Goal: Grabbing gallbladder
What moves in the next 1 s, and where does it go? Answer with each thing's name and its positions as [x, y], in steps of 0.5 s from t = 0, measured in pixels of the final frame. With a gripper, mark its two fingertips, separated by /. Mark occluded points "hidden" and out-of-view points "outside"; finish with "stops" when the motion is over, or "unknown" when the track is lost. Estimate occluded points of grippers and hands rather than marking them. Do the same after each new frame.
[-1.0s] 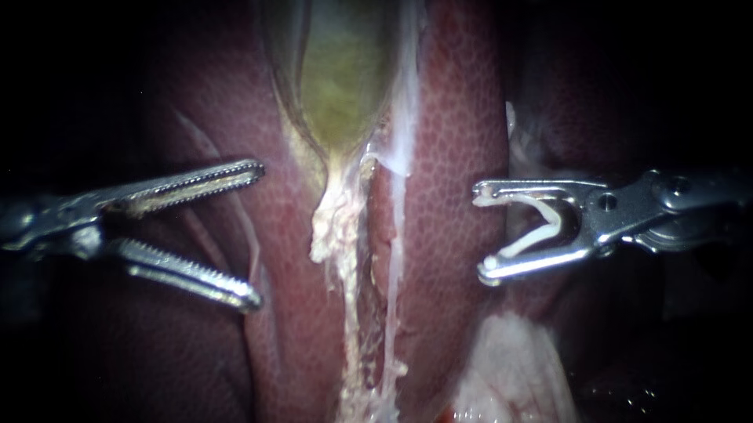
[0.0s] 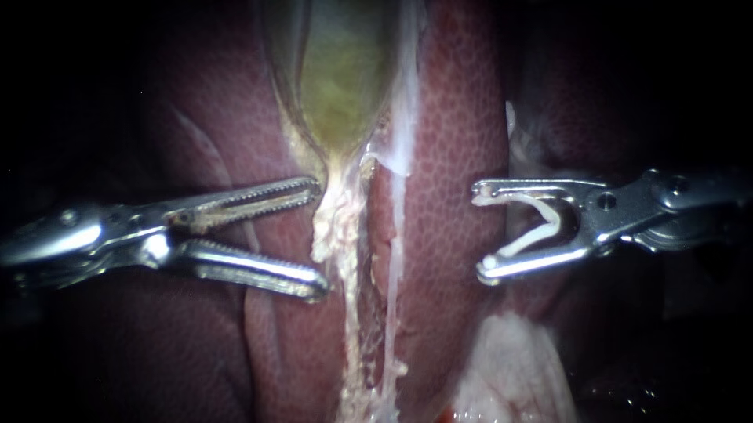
left gripper: [318, 188]/[325, 288] [340, 211]/[342, 244] [341, 218]/[341, 225]

